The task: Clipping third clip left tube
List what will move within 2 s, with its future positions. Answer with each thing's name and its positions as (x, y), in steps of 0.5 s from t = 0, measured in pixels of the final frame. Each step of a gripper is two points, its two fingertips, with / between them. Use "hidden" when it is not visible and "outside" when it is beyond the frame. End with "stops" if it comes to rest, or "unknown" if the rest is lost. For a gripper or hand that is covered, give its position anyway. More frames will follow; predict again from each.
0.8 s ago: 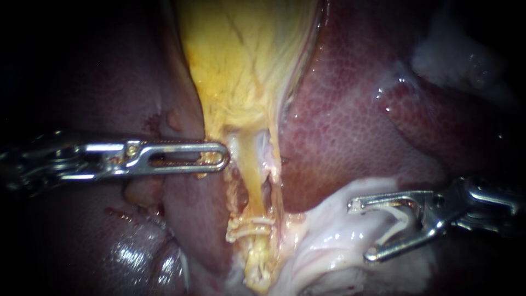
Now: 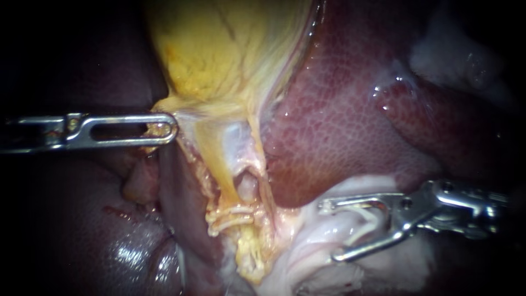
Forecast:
white surgical clip: (356, 223) (276, 209) (257, 193) (243, 201) (229, 210)
right gripper: (319, 203)/(332, 257) (250, 190)/(256, 235) (238, 175)/(234, 215) (220, 185)/(222, 225) (201, 195)/(210, 234)

